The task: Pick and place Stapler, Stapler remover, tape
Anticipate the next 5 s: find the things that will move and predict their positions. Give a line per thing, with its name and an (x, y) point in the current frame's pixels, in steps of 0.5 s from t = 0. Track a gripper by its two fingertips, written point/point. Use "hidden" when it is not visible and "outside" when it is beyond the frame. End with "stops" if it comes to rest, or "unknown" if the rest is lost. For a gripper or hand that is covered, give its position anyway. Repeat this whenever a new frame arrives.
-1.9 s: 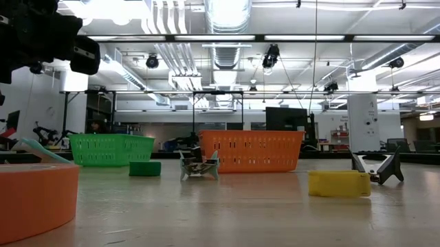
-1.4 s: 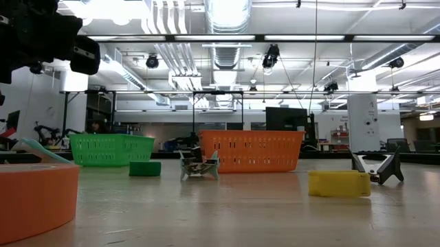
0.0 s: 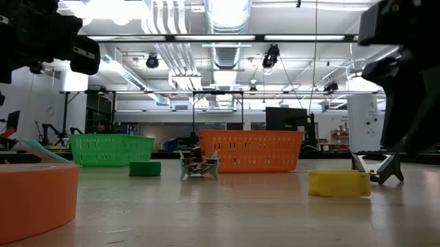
black staple remover: (377, 167) (371, 165) (368, 167) (368, 167) (369, 167) (340, 151) (290, 123) (255, 118) (243, 125) (241, 134) (240, 147)
robot's right gripper: (409, 154)/(389, 147) (405, 167)/(390, 160) (394, 151)/(385, 148) (384, 151)/(372, 146) (379, 165)/(374, 162) (364, 150)/(364, 150) (289, 105)/(289, 105) (257, 111)/(257, 111) (246, 116)/(247, 116) (246, 120)/(246, 120) (239, 116)/(241, 115)

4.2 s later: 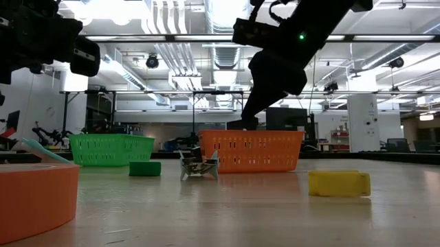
black staple remover: (242, 126) (241, 139) (239, 152) (238, 162) stops
light teal staple remover: (199, 166) (199, 166) (199, 166) (199, 166) (199, 166) (199, 166) (199, 165) (199, 165) (199, 165) (199, 165) (188, 156)
robot's right gripper: (244, 117)/(244, 117) (243, 118)/(243, 118) (222, 94)/(228, 97) (195, 107)/(205, 115) (214, 126)/(223, 132) (214, 143)/(226, 149) (211, 143)/(224, 149) (209, 153)/(222, 158) (209, 155)/(220, 159) (211, 158)/(213, 159) (201, 145)/(201, 145)

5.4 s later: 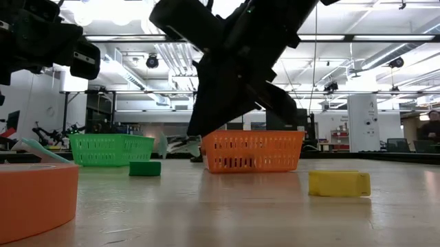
light teal staple remover: (179, 145) (179, 128) (234, 109) (256, 120) (259, 128) (261, 134) (262, 159) stops
robot's right gripper: (194, 134)/(194, 134) (189, 112)/(189, 112) (246, 91)/(246, 91) (265, 113)/(265, 113) (272, 122)/(272, 122) (266, 126)/(266, 126) (264, 128)/(269, 128) (249, 115)/(257, 115) (250, 109)/(258, 108) (263, 76)/(266, 77) (269, 63)/(269, 63)

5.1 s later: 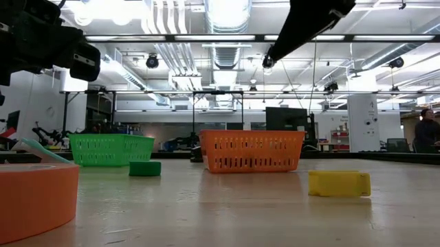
teal and pink stapler: (41, 159) (41, 159) (41, 159) (41, 159) (41, 159) (41, 159) (40, 159) (38, 159) (36, 157) (58, 145) (96, 128)
robot's left gripper: (78, 41)/(75, 39) (83, 27)/(80, 25) (105, 20)/(103, 17) (109, 77)/(105, 66) (79, 88)/(70, 74) (46, 126)/(48, 118) (32, 140)/(38, 127) (20, 144)/(26, 130) (24, 143)/(26, 138) (50, 128)/(50, 127) (94, 107)/(94, 107)
robot's right gripper: (272, 60)/(272, 60) (247, 39)/(247, 39) (257, 30)/(257, 30) (286, 35)/(286, 35) (289, 44)/(289, 44) (289, 42)/(289, 42) (290, 44)/(290, 44) (290, 45)/(290, 45) stops

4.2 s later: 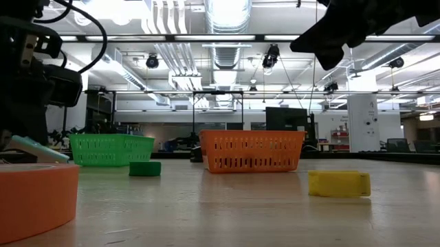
teal and pink stapler: (36, 156) (73, 138) (110, 121) (148, 103) (184, 112) (220, 122) (234, 142) (234, 153) stops
orange tape roll: (29, 202) (29, 202) (29, 202) (29, 202) (29, 202) (29, 202) (29, 202) (29, 202) (29, 202) (28, 201) (38, 183)
robot's left gripper: (35, 130)/(35, 129) (64, 122)/(64, 122) (113, 89)/(113, 89) (141, 81)/(141, 81) (203, 71)/(203, 71) (229, 108)/(229, 108) (232, 106)/(235, 102) (173, 48)/(159, 24) (56, 72)/(12, 39) (45, 146)/outside (43, 172)/(24, 167)
robot's right gripper: (291, 48)/(291, 48) (291, 49)/(291, 49) (291, 49)/(291, 49) (290, 50)/(290, 50) (290, 50)/(290, 50) (292, 54)/(292, 54) stops

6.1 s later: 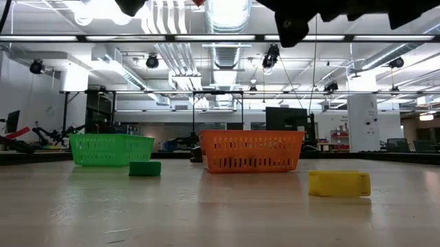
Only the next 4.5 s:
orange tape roll: (198, 1) hidden hidden hidden hidden (355, 5) hidden hidden hidden hidden

